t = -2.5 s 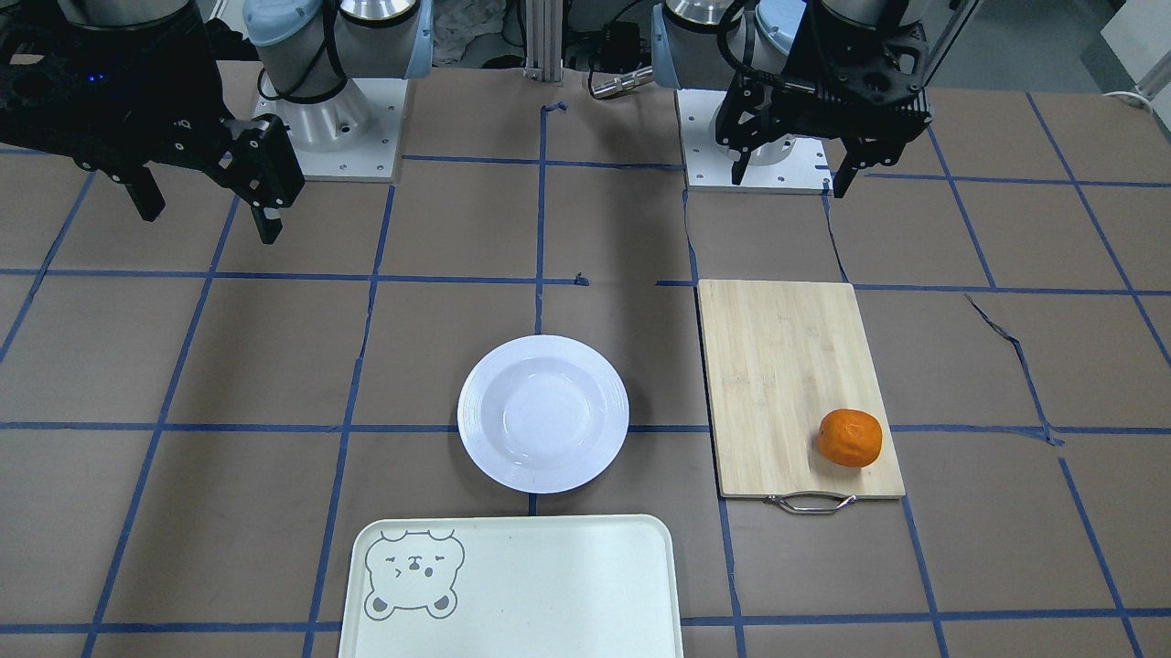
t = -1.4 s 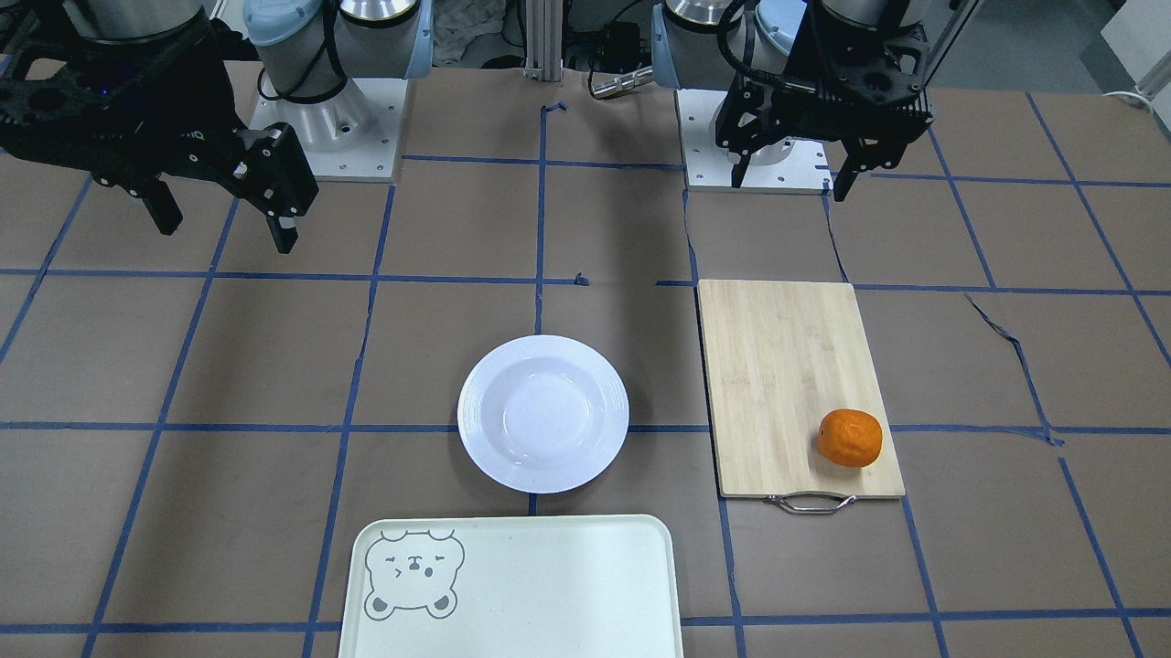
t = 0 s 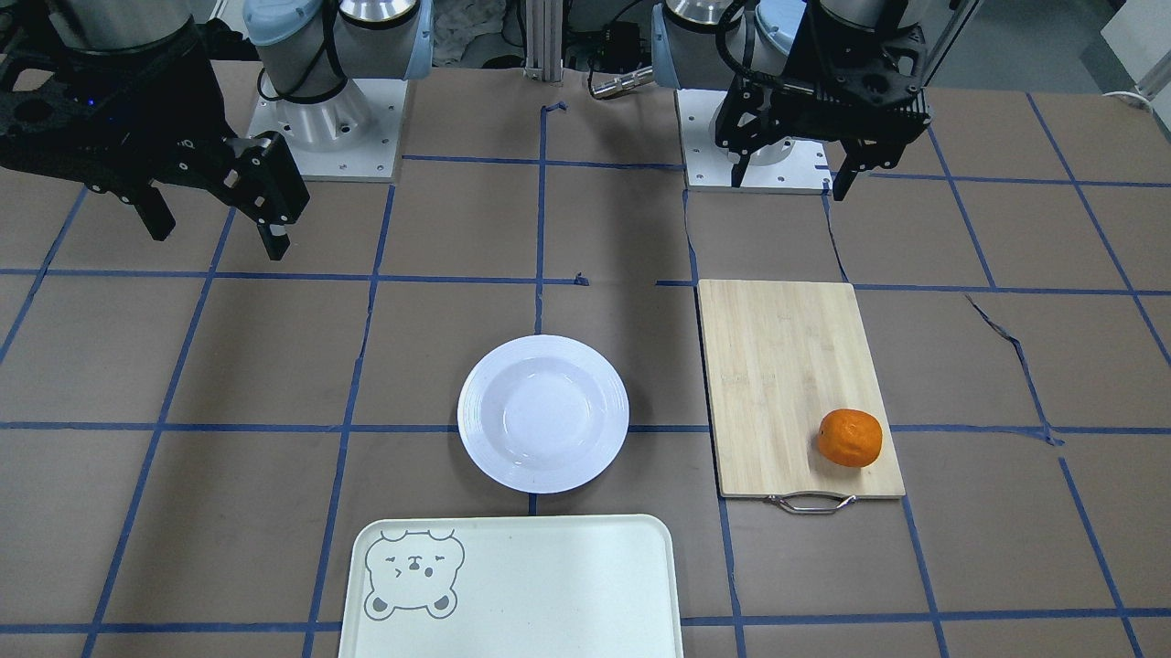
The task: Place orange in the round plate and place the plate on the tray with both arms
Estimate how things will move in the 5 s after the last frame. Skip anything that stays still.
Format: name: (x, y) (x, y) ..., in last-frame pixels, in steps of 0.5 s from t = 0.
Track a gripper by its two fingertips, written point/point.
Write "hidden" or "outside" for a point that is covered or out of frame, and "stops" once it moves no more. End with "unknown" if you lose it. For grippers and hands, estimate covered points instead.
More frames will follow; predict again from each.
orange: (849, 437) (849, 437) (849, 437) (849, 437) (815, 431) (731, 417) (648, 403) (589, 402) (547, 400) stops
robot's left gripper: (830, 197)/(738, 184) (827, 245)/(739, 234) (870, 388)/(790, 382) (898, 443)/(825, 440) (884, 443)/(818, 438) (842, 430)/(789, 425) (684, 401)/(632, 406) (584, 394)/(533, 399) (592, 396)/(526, 398) (643, 347)/(563, 344) (704, 226)/(616, 219)
robot's right gripper: (276, 252)/(170, 233) (273, 252)/(168, 234) (273, 253)/(168, 234) (277, 254)/(173, 235) (285, 258)/(184, 239) (287, 259)/(186, 240) (287, 260)/(187, 241) (290, 262)/(190, 243) (303, 261)/(201, 256) (329, 306)/(237, 308) (411, 369)/(338, 379)

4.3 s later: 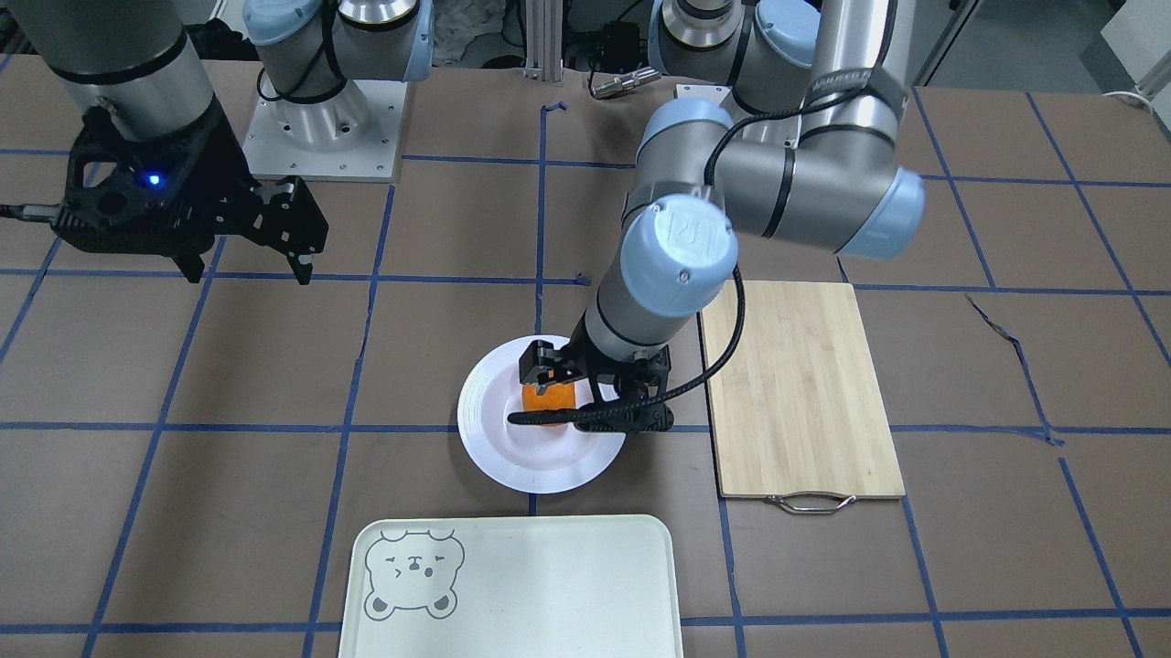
orange: (547, 397) (547, 397) (547, 397) (547, 397) (547, 397) (547, 397) (551, 403) (555, 410) (554, 453) (550, 529) (546, 605)
white round plate: (543, 413) (543, 413) (543, 413) (543, 413) (543, 413) (543, 413) (542, 420) (540, 426) (537, 463) (531, 527) (525, 591)
robot's left gripper: (616, 385)/(542, 384) (680, 271)/(592, 263) (715, 215)/(630, 208) (794, 228)/(707, 223) (828, 218)/(740, 216) (829, 209)/(742, 208) stops
robot's right gripper: (306, 279)/(207, 277) (373, 344)/(292, 349) (448, 386)/(382, 397) (493, 394)/(434, 407) (498, 402)/(444, 412) (503, 407)/(457, 411) (505, 405)/(488, 407) (494, 414)/(489, 414) (485, 428)/(481, 428) (467, 505)/(464, 505) (469, 601)/(465, 600)

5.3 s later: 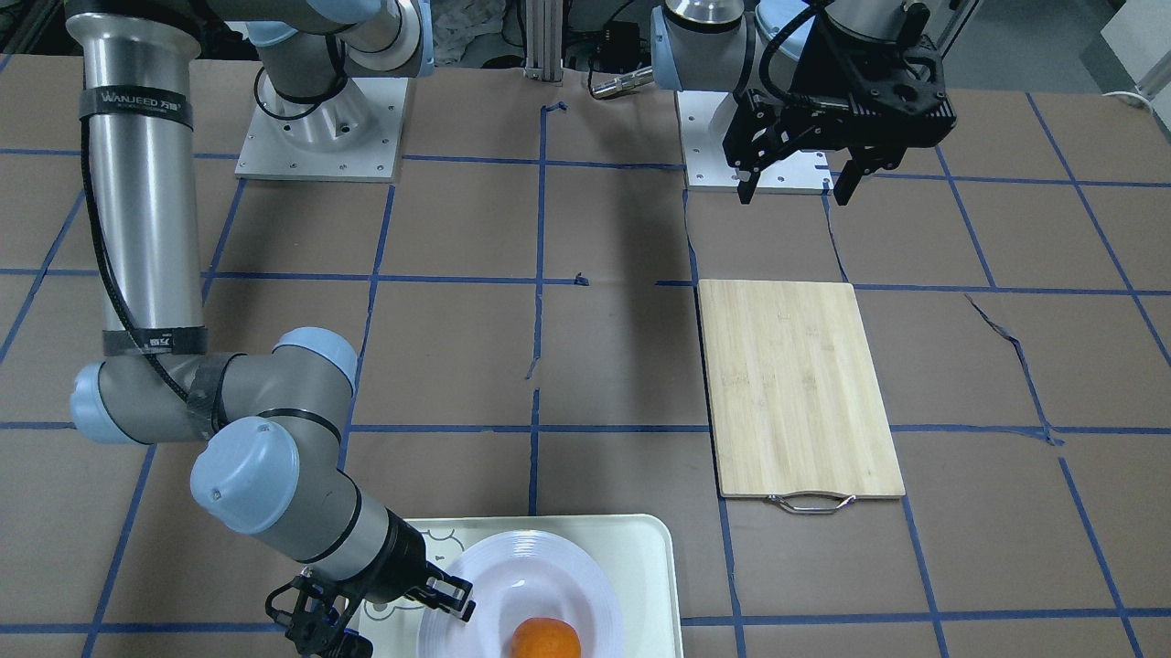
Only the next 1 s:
robot's right gripper: (466, 611)/(460, 608) (444, 625)/(400, 608) (374, 589)/(297, 566)

